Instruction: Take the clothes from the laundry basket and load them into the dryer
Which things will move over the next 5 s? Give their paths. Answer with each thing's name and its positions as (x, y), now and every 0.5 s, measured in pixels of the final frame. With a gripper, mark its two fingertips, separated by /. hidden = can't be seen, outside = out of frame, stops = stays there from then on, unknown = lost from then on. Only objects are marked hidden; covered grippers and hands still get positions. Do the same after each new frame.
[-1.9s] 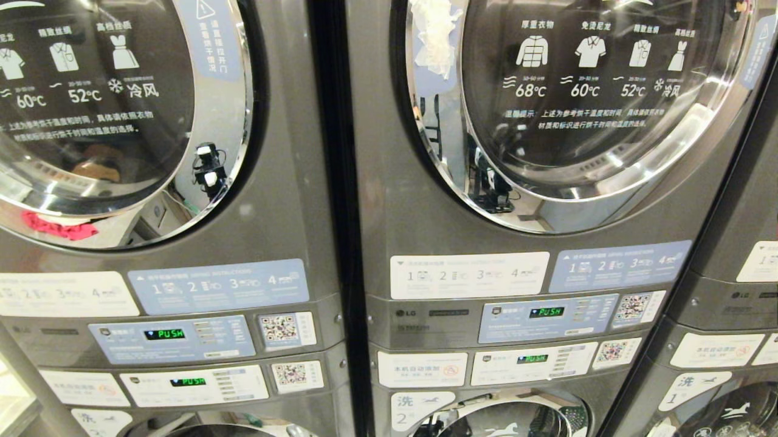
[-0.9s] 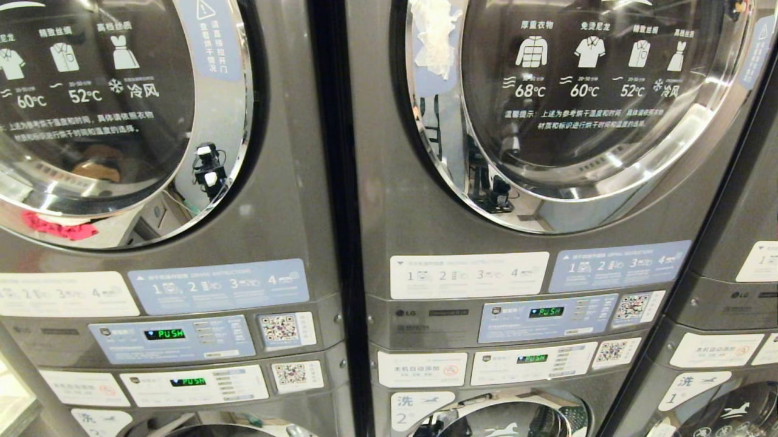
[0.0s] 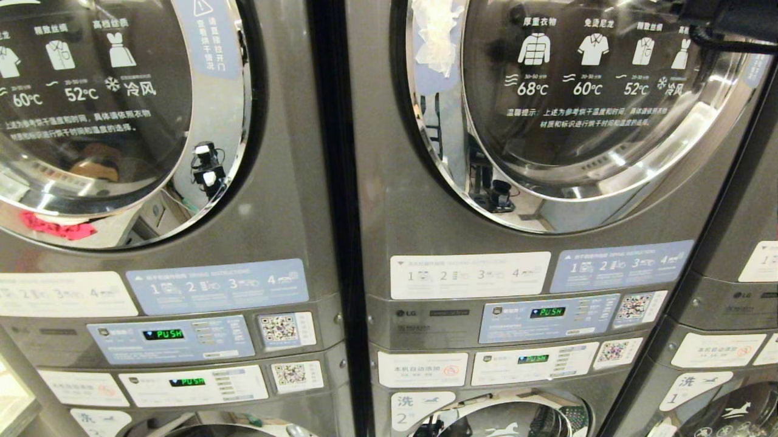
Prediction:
round chrome-rimmed dryer door: (583, 83) (583, 83) (583, 83) (583, 83) (583, 83) (587, 85) (606, 93) (626, 102) (639, 107) stops
right gripper: outside (481, 17)/(485, 7) (456, 41)/(460, 32) (430, 66)/(433, 59) (401, 80)/(404, 73) (400, 71)/(402, 63) outside outside outside outside outside

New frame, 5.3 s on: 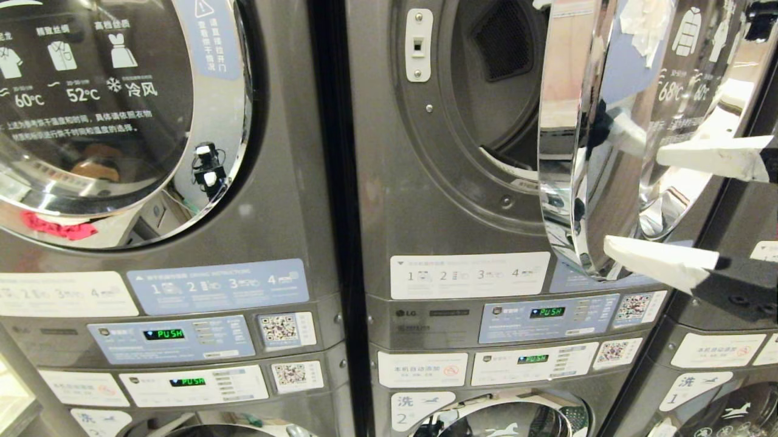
round chrome-rimmed dryer door: (644, 109) (644, 109) (642, 109) (642, 109) (641, 109) (639, 109) (657, 114) (688, 122) (734, 136) (752, 144) (757, 146)
right gripper: (604, 243)/(658, 154) (595, 208)/(668, 122) (544, 211)/(645, 114) (524, 188)/(646, 87) (528, 171)/(652, 77) (525, 168)/(649, 76) (558, 170)/(693, 69) (612, 178)/(760, 62) (692, 215)/(777, 103) outside outside

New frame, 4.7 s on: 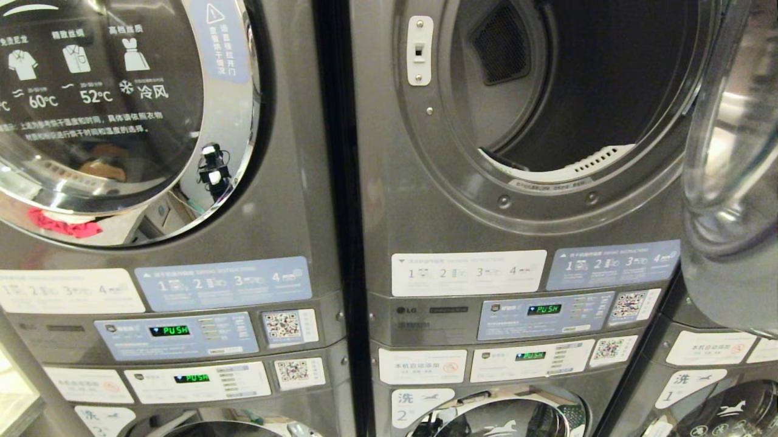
round chrome-rimmed dryer door: (756, 146) (758, 146) (760, 146) (755, 144) (728, 135) (701, 126) (677, 120) stops
right gripper: outside outside outside outside outside (682, 278)/(777, 194) (695, 257)/(777, 185) (691, 306)/(777, 245) (686, 376)/(777, 325) (684, 420)/(777, 376) outside

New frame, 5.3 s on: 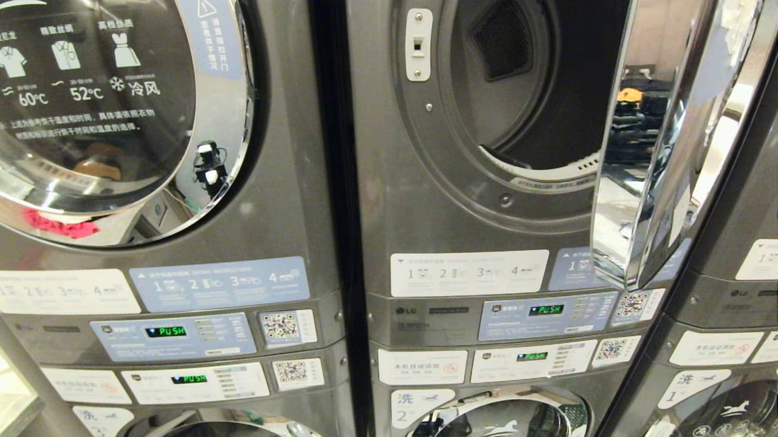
round chrome-rimmed dryer door: (675, 119) (675, 119) (674, 119) (673, 119) (673, 119) (673, 119) (673, 119) (673, 119) (673, 119) (572, 114) (449, 110)

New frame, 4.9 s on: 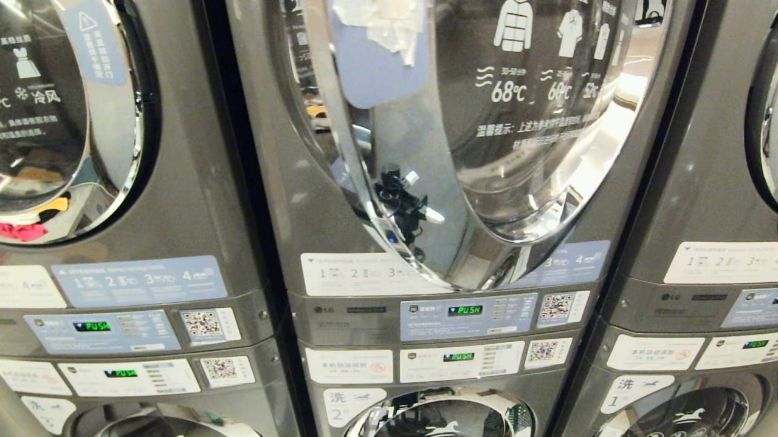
round chrome-rimmed dryer door: (480, 112) (364, 107) (261, 103) (281, 98) (300, 92) (318, 87) (317, 87) (316, 87) (320, 89) (324, 91) (328, 96)

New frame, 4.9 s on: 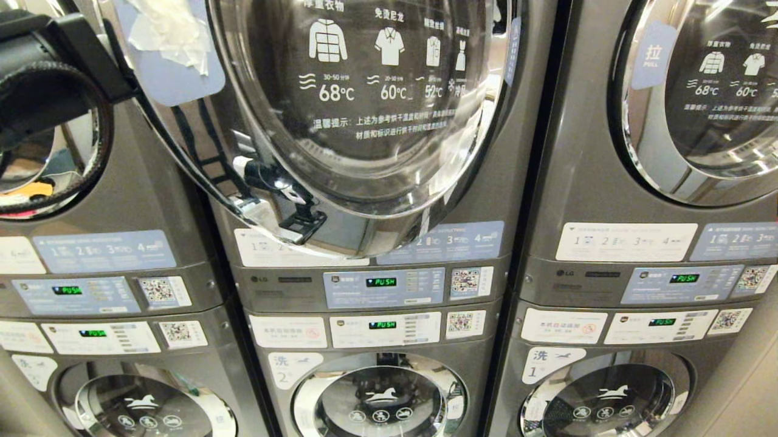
round chrome-rimmed dryer door: (327, 93) (338, 105) (393, 121) (554, 135) (666, 138) (691, 128) (689, 119) (684, 110) (681, 103) stops
left gripper: (191, 27)/(194, 41) (184, 17)/(188, 33) (183, 5)/(186, 21) (331, 10)/(334, 24) (517, 0)/(517, 0) outside outside outside (387, 22)/(389, 33) outside outside

